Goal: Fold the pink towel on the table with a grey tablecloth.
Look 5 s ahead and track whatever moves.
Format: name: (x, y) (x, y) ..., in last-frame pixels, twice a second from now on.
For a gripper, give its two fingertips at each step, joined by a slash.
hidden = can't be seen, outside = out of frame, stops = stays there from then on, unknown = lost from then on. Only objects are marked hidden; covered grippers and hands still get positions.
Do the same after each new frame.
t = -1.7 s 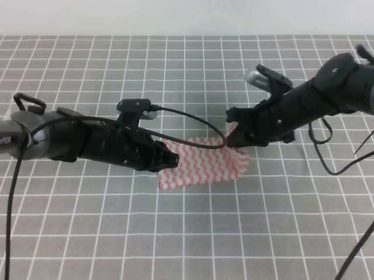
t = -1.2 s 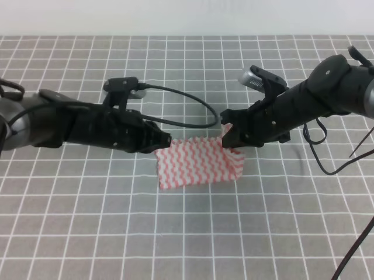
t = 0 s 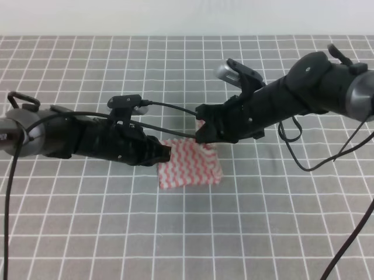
left gripper: (169, 157)/(171, 151) (167, 157)/(168, 151) (165, 157)/(166, 151) (163, 155)/(164, 150) (164, 156)/(165, 150) (164, 156)/(165, 150) (160, 151)/(162, 146) (150, 140)/(151, 134) (148, 137)/(149, 131) stops
right gripper: (198, 141)/(196, 135) (192, 146)/(190, 141) (186, 150)/(184, 145) (179, 147)/(178, 141) (179, 152)/(178, 146) (178, 152)/(177, 147) (175, 150)/(174, 144) (180, 153)/(178, 147) (181, 159)/(179, 153) (179, 170)/(176, 164) (175, 175)/(172, 169)

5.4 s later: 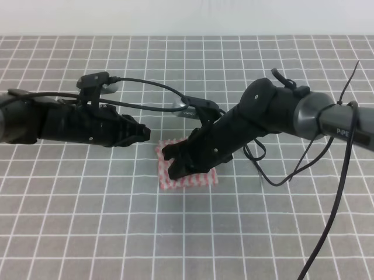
left gripper: (148, 137)/(150, 131) (145, 126)/(146, 120) (164, 131)/(166, 125) (172, 132)/(174, 126) (188, 156)/(190, 149) (180, 164)/(182, 158) (179, 166)/(180, 160) (178, 165)/(180, 159) (176, 167)/(178, 161) (174, 172)/(177, 165) (171, 146)/(174, 139)
right gripper: (171, 177)/(168, 171) (183, 152)/(181, 146) (198, 142)/(195, 136) (199, 141)/(197, 135) (198, 141)/(196, 135) (199, 140)/(197, 134) (200, 141)/(198, 136) (200, 145)/(198, 139) (201, 152)/(199, 147) (210, 162)/(207, 157) (214, 152)/(212, 146)

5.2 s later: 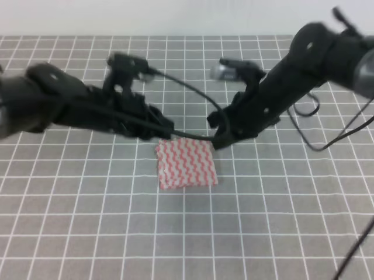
left gripper: (170, 135)/(173, 128) (91, 161)/(87, 152) (28, 197)/(19, 187) (27, 234)/(17, 226) (26, 238)/(16, 231) stops
right gripper: (216, 148)/(213, 142) (268, 138)/(266, 129) (330, 151)/(329, 138) outside outside outside outside outside outside outside outside

